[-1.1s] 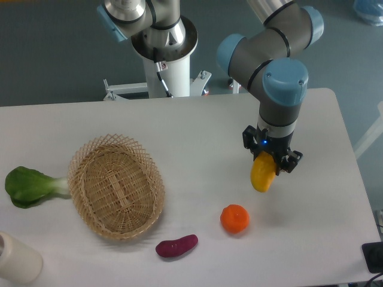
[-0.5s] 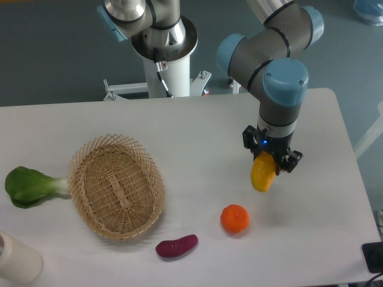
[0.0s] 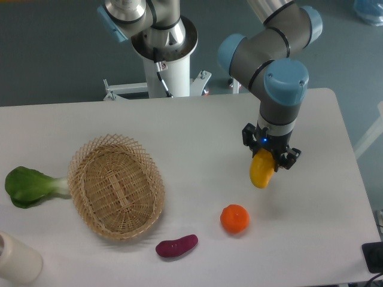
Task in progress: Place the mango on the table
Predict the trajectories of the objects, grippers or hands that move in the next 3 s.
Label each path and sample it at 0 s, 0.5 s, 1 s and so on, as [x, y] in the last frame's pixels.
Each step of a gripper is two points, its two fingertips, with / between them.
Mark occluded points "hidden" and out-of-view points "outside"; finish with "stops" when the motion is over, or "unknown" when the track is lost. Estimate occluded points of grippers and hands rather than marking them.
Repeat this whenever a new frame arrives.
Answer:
yellow mango: [263, 166] [250, 156] [234, 147] [210, 137] [207, 140] stops
gripper: [274, 167]/[259, 158] [263, 161]/[251, 151] [243, 147]/[232, 138] [217, 139]/[206, 128] [214, 144]/[195, 123] [227, 150]/[206, 130] [264, 170]/[239, 150]

